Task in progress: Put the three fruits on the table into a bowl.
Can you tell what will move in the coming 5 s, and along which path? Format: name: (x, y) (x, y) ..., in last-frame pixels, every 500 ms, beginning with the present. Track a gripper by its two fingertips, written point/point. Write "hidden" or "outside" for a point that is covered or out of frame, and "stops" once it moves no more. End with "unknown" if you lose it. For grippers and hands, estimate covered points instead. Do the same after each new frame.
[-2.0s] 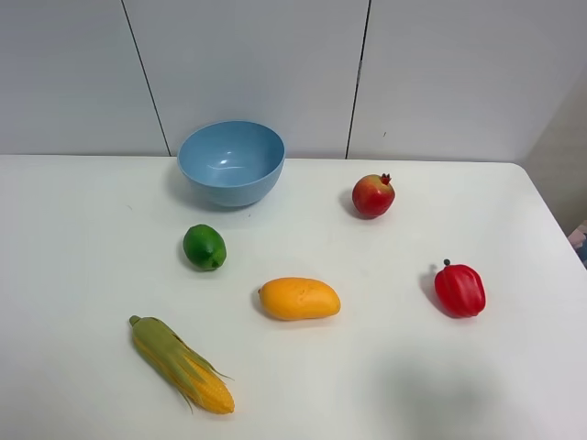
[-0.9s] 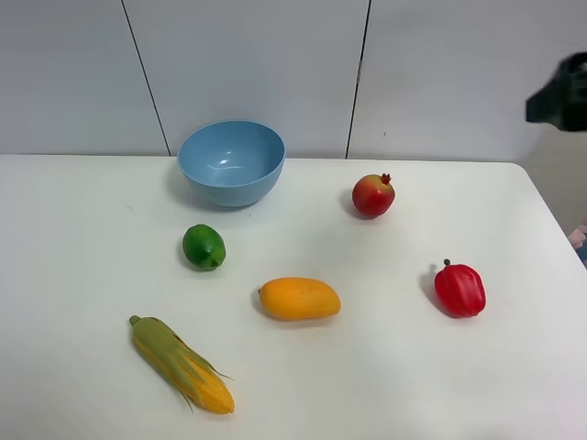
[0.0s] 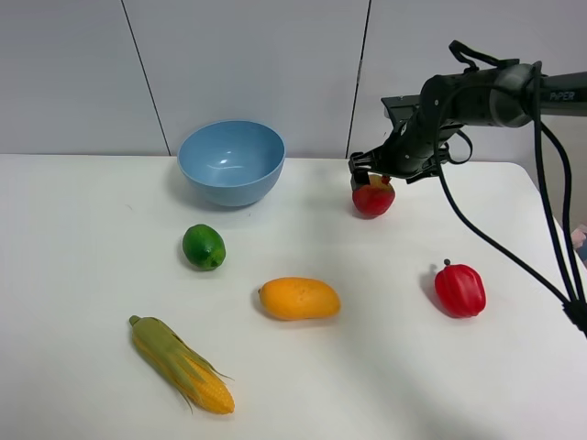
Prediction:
red pomegranate: (373, 195) (373, 193) (365, 130) (311, 91) (254, 143) (239, 164) (237, 171) (238, 166) (239, 161) (228, 168) (232, 161)
black robot gripper: (359, 186)/(409, 181) (349, 190)/(395, 186) (344, 127)/(386, 127) (291, 91)/(331, 90) (235, 139)/(275, 135) (221, 141)/(268, 136) (217, 128)/(273, 125) (230, 160)/(283, 145) (269, 224)/(314, 196) (299, 296)/(326, 260) (299, 325)/(313, 280)

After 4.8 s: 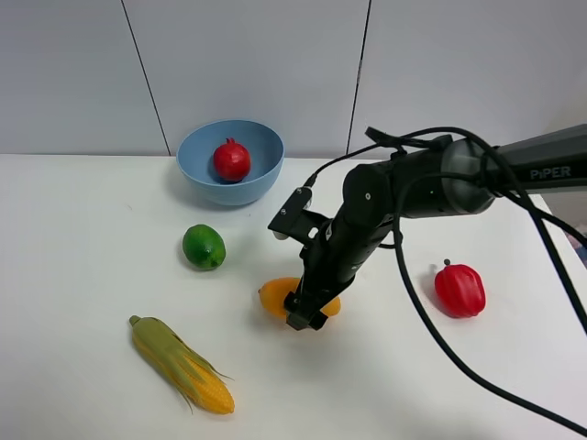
yellow-orange mango: (299, 299) (295, 301) (272, 237) (232, 152) (223, 171) (223, 178) hidden hidden hidden hidden (223, 178)
green lime: (204, 247) (204, 247) (204, 247) (204, 247) (204, 247) (204, 247) (204, 247) (204, 247) (204, 247) (202, 238) (180, 161)
black robot gripper: (303, 326)/(317, 278) (290, 323)/(305, 285) (265, 259)/(282, 223) (223, 170)/(247, 142) (207, 163)/(247, 147) (196, 162)/(247, 146) (180, 212)/(232, 191) (178, 248)/(230, 227) (178, 256)/(228, 239) (180, 247)/(224, 230) (155, 168)/(202, 154)

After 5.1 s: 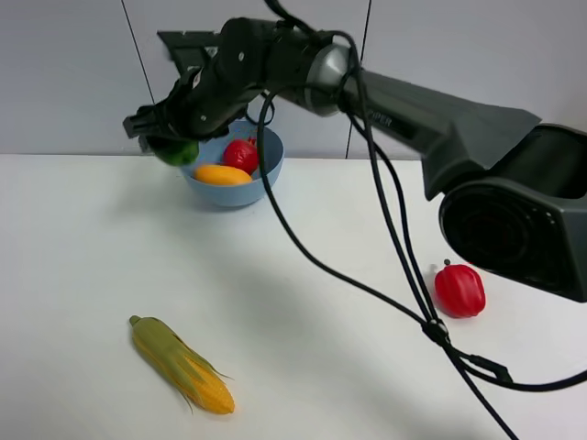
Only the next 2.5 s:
green lime: (174, 143) (243, 147) (262, 160) stops
black robot gripper: (150, 148)/(197, 136) (217, 142)/(259, 132) (216, 126)/(264, 114) outside outside outside

